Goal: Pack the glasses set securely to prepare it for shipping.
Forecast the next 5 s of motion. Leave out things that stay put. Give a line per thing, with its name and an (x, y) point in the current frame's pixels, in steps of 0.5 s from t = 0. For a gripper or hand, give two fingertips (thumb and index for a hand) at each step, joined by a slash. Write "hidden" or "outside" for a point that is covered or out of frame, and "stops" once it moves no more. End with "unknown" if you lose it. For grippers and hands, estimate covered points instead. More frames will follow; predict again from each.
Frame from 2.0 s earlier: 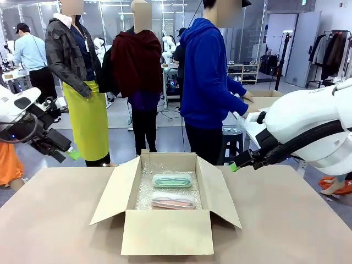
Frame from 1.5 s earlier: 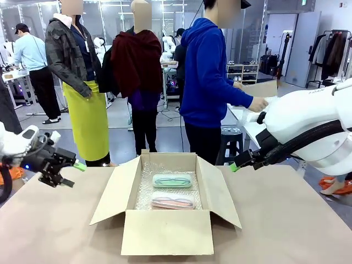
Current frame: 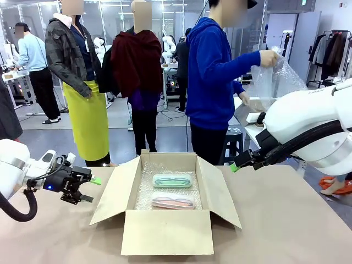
cardboard box holding two glasses cases: (167, 199) (167, 199) (167, 198) (166, 198) (167, 198) (167, 199) (123, 199) (79, 200) (65, 197) (60, 196) (61, 198)
green glasses case: (172, 181) (172, 181) (172, 181) (172, 181) (173, 181) (173, 182) (139, 181) (104, 180) (91, 178) (85, 178) (86, 178)
pink glasses case: (173, 201) (173, 201) (173, 201) (173, 201) (174, 202) (174, 202) (135, 202) (96, 201) (82, 199) (76, 197) (77, 198)
clear bubble wrap sheet: (276, 80) (274, 67) (269, 74) (260, 103) hidden hidden hidden hidden hidden hidden hidden
hand on the left: (278, 56)/(277, 59) (290, 59)/(290, 63) (294, 73)/(295, 77) (285, 98)/(288, 103) (277, 103)/(280, 108) (268, 108)/(271, 113) (266, 107)/(268, 111) (263, 105)/(264, 110) (259, 110)/(260, 115) (260, 116)/(261, 121) (262, 119)/(263, 124)
hand on the right: (248, 101)/(247, 106) (254, 92)/(256, 96) (257, 86)/(262, 91) outside outside outside outside (254, 95)/(257, 98) outside outside outside
robot's left gripper: (102, 184)/(93, 200) (110, 189)/(105, 206) (111, 190)/(110, 197) (105, 186)/(105, 188) (107, 187)/(107, 188) (106, 187)/(106, 188) (72, 186)/(72, 186) (21, 185)/(21, 185) outside outside outside

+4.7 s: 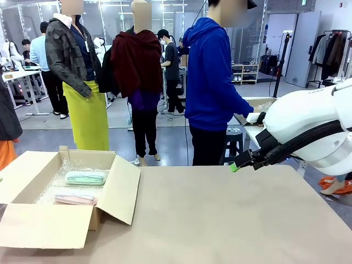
empty cardboard box lined with bubble wrap: (260, 112) (260, 112) (260, 112) (260, 111) (262, 108) (266, 105) (262, 105) (235, 101) (215, 126) (197, 158) (181, 187)
hand on the left: (261, 118)/(262, 124) (262, 119)/(263, 124) (262, 119)/(263, 124) (260, 119)/(261, 124) (255, 116)/(255, 123) (244, 110)/(241, 117) (229, 106)/(225, 114) (200, 95)/(197, 106) (180, 105)/(176, 114) (163, 121)/(158, 127) (148, 138)/(142, 140)
hand on the right: outside outside outside outside outside (245, 98)/(245, 102) (250, 98)/(253, 101) outside outside outside (206, 148)/(213, 149)
robot's left gripper: outside outside outside (16, 180)/(21, 172) (64, 199)/(60, 181) (70, 200)/(64, 183) stops

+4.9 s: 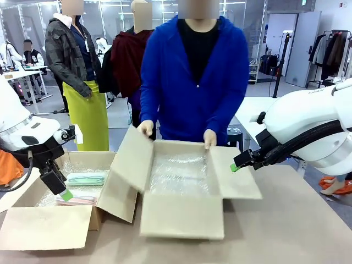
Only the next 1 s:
empty cardboard box lined with bubble wrap: (182, 184) (174, 196) (174, 196)
hand on the left: (150, 134)/(143, 136) (142, 153)/(136, 156) (139, 152)/(134, 156)
hand on the right: (207, 147)/(214, 148) (201, 152)/(207, 154) (203, 151)/(208, 154)

